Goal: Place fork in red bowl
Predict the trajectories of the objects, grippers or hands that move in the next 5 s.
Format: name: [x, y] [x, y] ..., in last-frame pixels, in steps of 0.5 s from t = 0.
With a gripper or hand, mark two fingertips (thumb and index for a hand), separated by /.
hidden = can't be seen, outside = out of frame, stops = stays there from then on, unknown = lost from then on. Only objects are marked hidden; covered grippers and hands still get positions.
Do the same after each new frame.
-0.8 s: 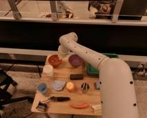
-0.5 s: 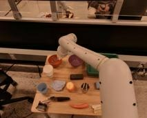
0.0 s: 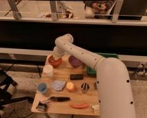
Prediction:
human hand on the left: [98, 6]/[99, 9] [70, 11]/[70, 14] outside outside outside outside outside outside outside outside outside
human hand on the right: [102, 6]/[101, 9] [101, 7]/[100, 11] [101, 8]/[100, 11] [100, 8]/[100, 11] [100, 8]/[100, 11] [100, 9]/[100, 12] [100, 9]/[99, 12] [99, 9]/[99, 12] [99, 10]/[99, 12] [99, 9]/[98, 12] [98, 9]/[98, 12]
robot's right gripper: [55, 58]/[54, 57] [52, 58]/[51, 57] [54, 57]/[53, 56] [55, 57]/[54, 56] [54, 56]/[53, 56] [53, 56]/[52, 55] [52, 56]/[51, 55] [54, 56]/[53, 56] [54, 57]/[54, 56] [55, 57]/[54, 56] [56, 57]/[56, 56]

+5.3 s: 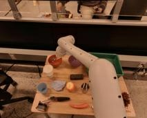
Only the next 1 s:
human hand on the left: [61, 8]/[59, 10] [64, 11]/[62, 13] [60, 6]/[58, 8]
robot's right gripper: [57, 57]/[56, 56] [58, 59]/[55, 55] [58, 61]/[50, 50]

